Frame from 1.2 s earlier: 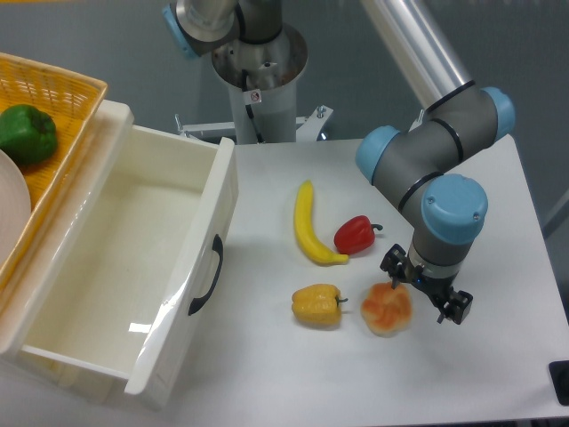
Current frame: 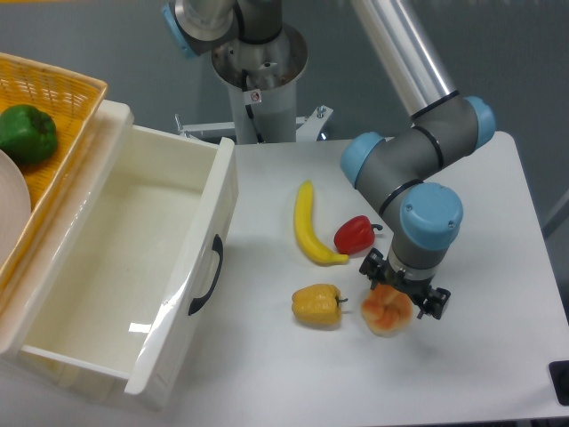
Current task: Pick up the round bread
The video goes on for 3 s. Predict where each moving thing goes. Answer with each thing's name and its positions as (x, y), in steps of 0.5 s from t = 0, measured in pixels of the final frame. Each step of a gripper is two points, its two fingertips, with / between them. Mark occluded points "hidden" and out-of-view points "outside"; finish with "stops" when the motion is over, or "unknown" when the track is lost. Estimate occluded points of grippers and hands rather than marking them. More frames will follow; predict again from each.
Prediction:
round bread: (387, 309) (387, 309) (387, 309) (388, 310) (392, 313) (399, 312) (405, 309)
gripper: (418, 314)/(375, 288) (411, 310)/(367, 288) (409, 313)/(366, 291) (405, 304)/(380, 292) (394, 299)/(393, 298) (410, 299)/(410, 299) (411, 302)/(411, 302)

